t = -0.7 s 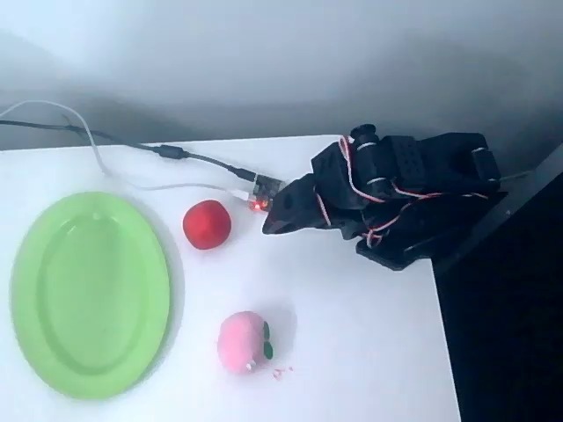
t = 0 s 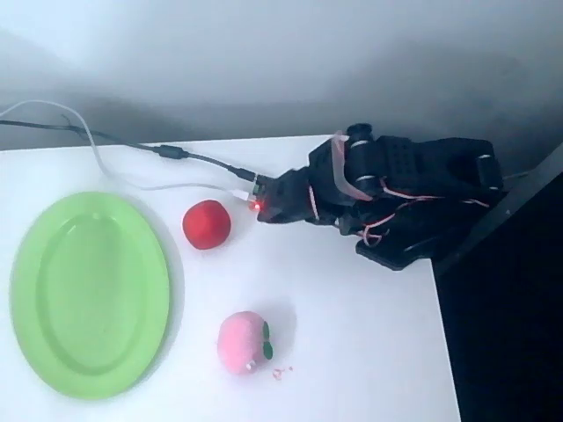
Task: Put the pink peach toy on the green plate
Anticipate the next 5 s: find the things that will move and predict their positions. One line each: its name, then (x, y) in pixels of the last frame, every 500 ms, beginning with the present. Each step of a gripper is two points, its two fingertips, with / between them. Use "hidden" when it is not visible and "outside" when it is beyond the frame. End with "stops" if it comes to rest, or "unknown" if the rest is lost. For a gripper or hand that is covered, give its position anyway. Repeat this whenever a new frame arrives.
pink peach toy: (245, 343) (245, 343) (245, 343) (245, 343) (245, 344) (233, 344) (169, 313) (98, 276) (99, 289) (96, 291) (104, 288)
gripper: (248, 219)/(248, 219) (182, 217)/(182, 217) (199, 293)/(253, 291) (195, 383)/(259, 373) (197, 393)/(253, 379) (209, 400)/(218, 397) (97, 290)/(107, 289) (48, 282)/(59, 280) (44, 287)/(54, 285) (11, 287)/(90, 283) (6, 251)/(84, 253)

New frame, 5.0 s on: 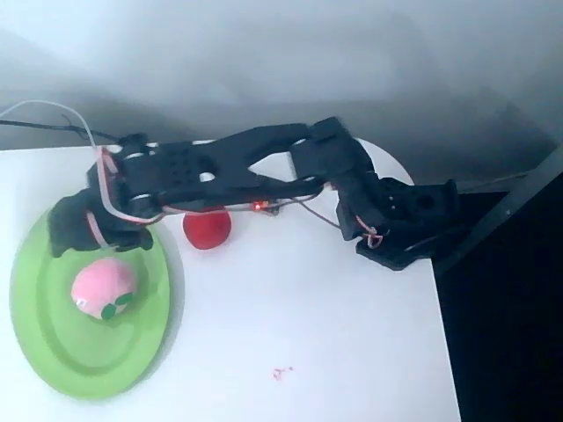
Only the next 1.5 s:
gripper: (6, 251)/(84, 253) (133, 207)/(133, 207) (226, 216)/(226, 216) (247, 229)/(247, 229)

